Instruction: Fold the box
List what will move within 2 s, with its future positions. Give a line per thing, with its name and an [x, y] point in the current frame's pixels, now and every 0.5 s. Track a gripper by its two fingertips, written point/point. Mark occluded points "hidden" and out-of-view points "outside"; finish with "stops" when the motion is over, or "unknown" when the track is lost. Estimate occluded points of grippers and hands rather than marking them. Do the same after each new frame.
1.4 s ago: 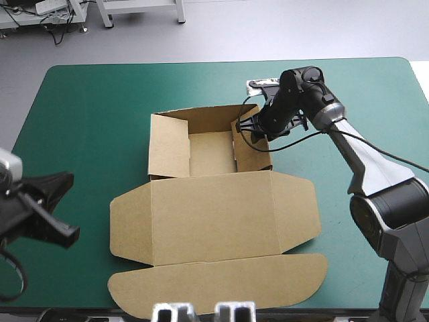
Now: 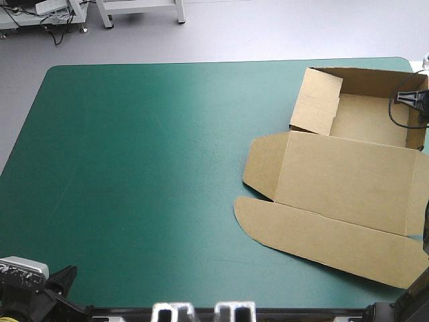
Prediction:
left gripper: [75, 268]/[92, 309] [78, 262]/[95, 306] [82, 255]/[98, 303] [87, 254]/[102, 302] [93, 257]/[106, 304]
right gripper: [417, 123]/[426, 124] [402, 125]/[426, 125] [388, 128]/[426, 127] [370, 170]/[419, 166] [351, 238]/[407, 231]

